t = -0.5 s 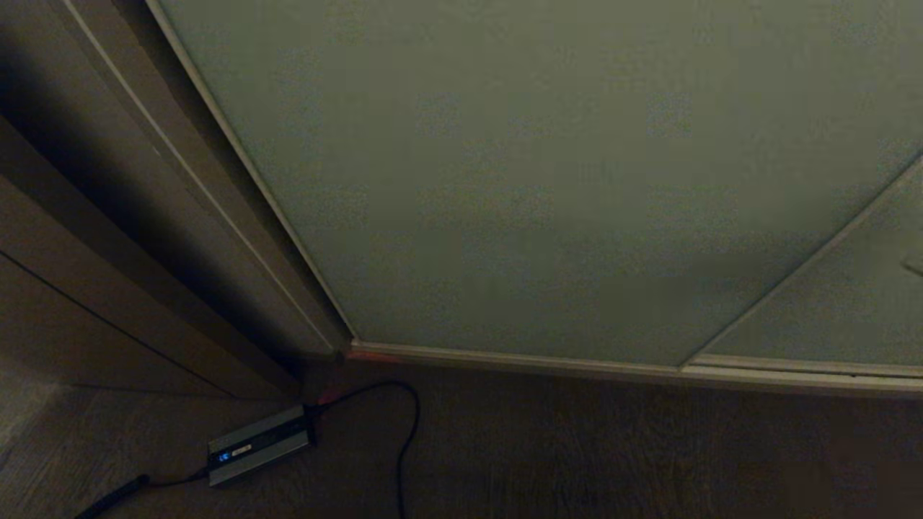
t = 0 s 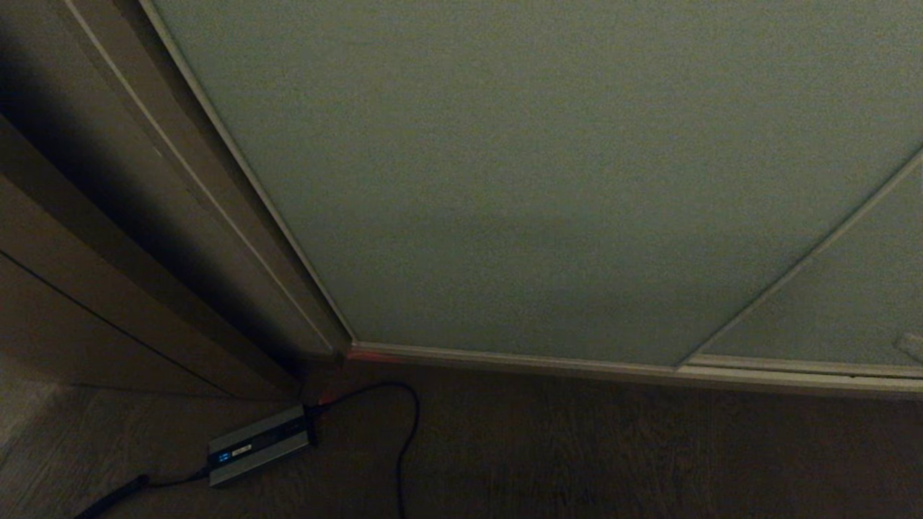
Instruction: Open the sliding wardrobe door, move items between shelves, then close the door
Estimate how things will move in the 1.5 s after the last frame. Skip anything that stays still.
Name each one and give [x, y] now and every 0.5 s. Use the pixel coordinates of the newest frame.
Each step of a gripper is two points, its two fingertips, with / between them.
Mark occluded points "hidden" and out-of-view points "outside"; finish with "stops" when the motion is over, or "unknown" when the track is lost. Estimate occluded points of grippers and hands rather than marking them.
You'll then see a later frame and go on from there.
robot's right gripper: [916, 327]/[917, 327] outside outside outside

